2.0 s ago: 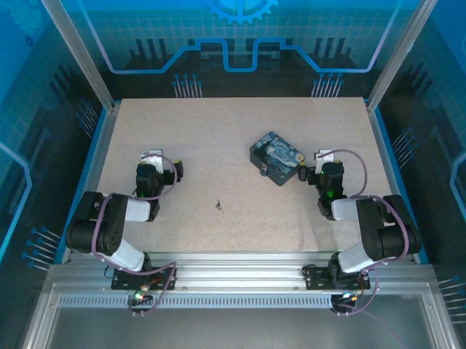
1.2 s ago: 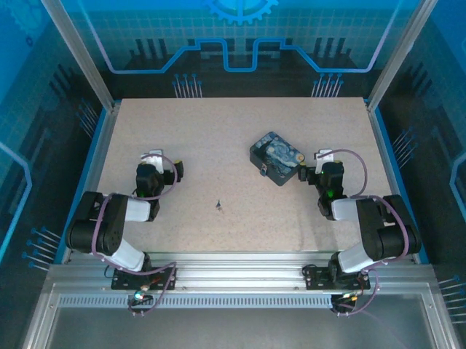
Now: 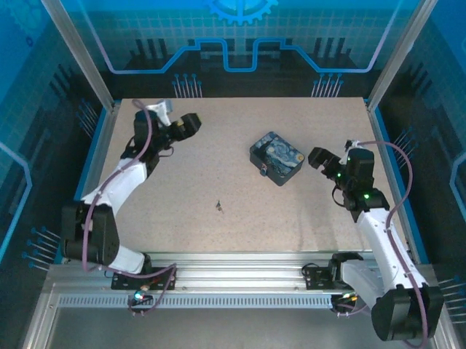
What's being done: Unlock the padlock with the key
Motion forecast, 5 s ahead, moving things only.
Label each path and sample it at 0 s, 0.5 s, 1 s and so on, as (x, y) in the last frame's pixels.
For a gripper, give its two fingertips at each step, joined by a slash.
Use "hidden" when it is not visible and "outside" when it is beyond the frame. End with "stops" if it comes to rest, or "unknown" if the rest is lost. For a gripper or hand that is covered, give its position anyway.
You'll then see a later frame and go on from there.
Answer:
Starry Night tin box: (277, 159) (277, 159) (277, 159) (282, 165) (281, 166) (268, 167) (252, 169) stops
small blue padlock: (264, 171) (264, 171) (264, 171) (271, 179) (274, 183) (264, 185) (250, 188) stops
robot's left gripper: (182, 125)/(198, 118) (238, 128)/(254, 125) (256, 142)/(271, 141) (255, 159)/(269, 158) (256, 162)/(269, 161) (241, 172)/(254, 170) (226, 173)/(240, 170) (225, 176)/(239, 172) (215, 171)/(230, 166) (200, 189)/(215, 185) (208, 209)/(218, 207)
robot's right gripper: (315, 152)/(336, 164) (310, 164)/(329, 177) (307, 170)/(326, 184) (301, 174)/(317, 187) (290, 167)/(304, 175) (273, 166)/(288, 170) (259, 168)/(275, 170) (258, 163)/(275, 166) (260, 164)/(276, 167) (268, 167)/(284, 170) (266, 185)/(283, 185)

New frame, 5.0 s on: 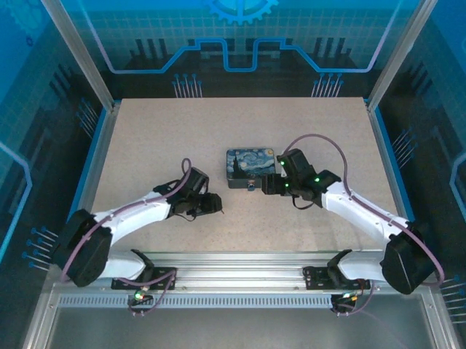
small silver keys: (220, 207) (220, 207) hidden hidden (245, 174) (249, 175) (250, 175) (249, 174) (251, 161) (250, 155) (246, 153)
robot's left gripper: (207, 209)/(218, 207) (214, 209)/(222, 208) (214, 209)/(219, 208) (218, 206)/(218, 206) (239, 178)/(239, 178) (245, 176)/(245, 176) (246, 177)/(246, 177) (246, 176)/(246, 176) (226, 167)/(237, 171) (229, 161)/(238, 159) (239, 157)/(239, 149)
robot's right gripper: (266, 185)/(283, 185) (271, 197)/(287, 198) (273, 202)/(289, 202) (272, 202)/(289, 203) (264, 192)/(276, 193) (267, 166)/(273, 167) (252, 165)/(258, 165) (250, 166)/(250, 166) (252, 157)/(253, 157) (253, 150)/(253, 150) (248, 142)/(249, 142)

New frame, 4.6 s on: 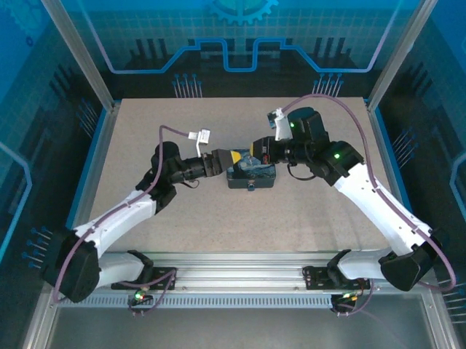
small silver keys: (250, 153) (245, 153) (241, 153) stops
robot's left gripper: (233, 159)/(239, 156) (240, 158)/(240, 149) (242, 156)/(240, 147) (239, 152)/(237, 145) (239, 151)/(237, 146) (237, 151)/(236, 146) (237, 149)/(237, 149) (238, 152)/(237, 148) (240, 154)/(240, 154) (242, 158)/(240, 151) (246, 160)/(243, 150)
robot's right gripper: (252, 149)/(252, 149) (246, 139)/(247, 139) (237, 136)/(237, 136) (240, 148)/(240, 148) (241, 150)/(241, 150) (241, 153)/(242, 153) (241, 152)/(242, 152) (242, 151)/(242, 152) (242, 151)/(243, 151) (247, 153)/(247, 153) (246, 149)/(246, 149)

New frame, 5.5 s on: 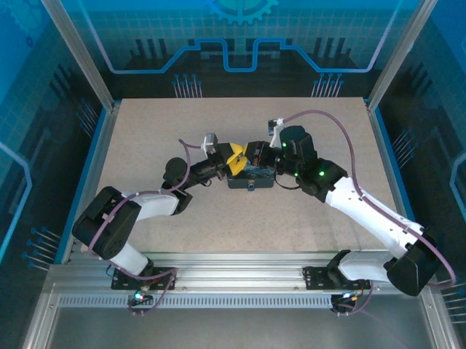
small silver keys: (240, 157) (244, 158) (246, 159) (248, 160) (248, 162) (249, 163) (249, 166) (250, 169) (250, 169) (249, 167) (248, 161)
robot's left gripper: (246, 159)/(242, 149) (246, 158)/(244, 151) (246, 157)/(244, 152) (249, 162)/(245, 153) (250, 164)/(247, 155) (250, 163)/(247, 156) (250, 163)/(248, 157) (249, 161)/(249, 161) (249, 161)/(249, 161) (249, 155)/(249, 155) (242, 145)/(242, 145)
robot's right gripper: (245, 149)/(246, 149) (247, 153)/(247, 153) (253, 152)/(253, 152) (254, 149)/(254, 150) (249, 147)/(249, 147) (253, 155)/(254, 155) (253, 159)/(253, 159) (254, 162)/(255, 162) (262, 171)/(269, 174) (275, 175)/(282, 177) (262, 164)/(269, 167)

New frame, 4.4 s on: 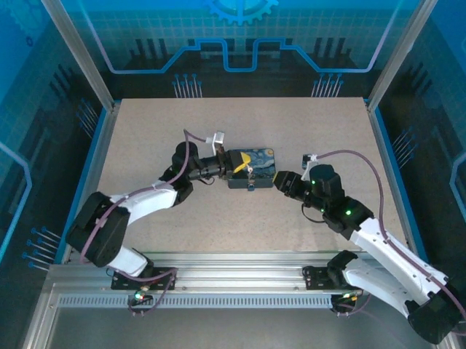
small silver keys: (250, 168) (249, 162) (247, 156) (246, 150) stops
robot's left gripper: (249, 159)/(249, 159) (243, 146)/(243, 146) (248, 146)/(248, 146) (247, 142)/(247, 142) (245, 140)/(245, 140) (245, 139)/(245, 139) (243, 139)/(243, 139) (243, 143)/(247, 143) stops
robot's right gripper: (276, 175)/(282, 178) (265, 170)/(272, 172) (253, 145)/(259, 147) (249, 144)/(253, 145) (246, 149)/(249, 149) stops

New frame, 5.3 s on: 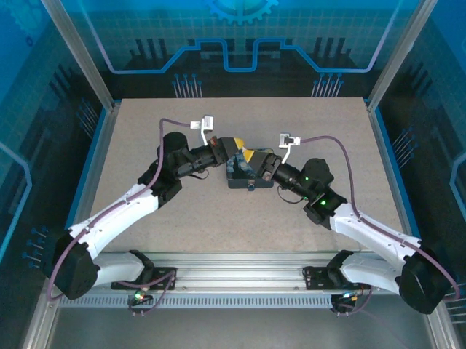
small blue padlock: (251, 187) (251, 187) (251, 187) (251, 187) (251, 187) (251, 187) (251, 187) (251, 187) (249, 187) (245, 188) (240, 190)
small silver keys: (243, 149) (242, 149) (242, 149) (242, 149) (242, 150) (252, 153) (277, 159) hidden hidden hidden hidden
robot's left gripper: (242, 142)/(242, 142) (242, 142)/(242, 142) (241, 143)/(241, 143) (241, 143)/(241, 143) (241, 143)/(241, 143) (235, 148)/(240, 142) (216, 164)/(231, 157) (216, 164)/(234, 156) (226, 154)/(242, 147) (225, 153)/(240, 146) (208, 155)/(225, 146)
robot's right gripper: (246, 152)/(248, 152) (246, 153)/(246, 153) (246, 153)/(247, 153) (244, 153)/(246, 153) (244, 152)/(244, 152) (252, 152)/(252, 152) (289, 161)/(289, 161) (291, 163)/(291, 163) (282, 163)/(282, 163) (273, 173)/(273, 173) (280, 169)/(280, 169)

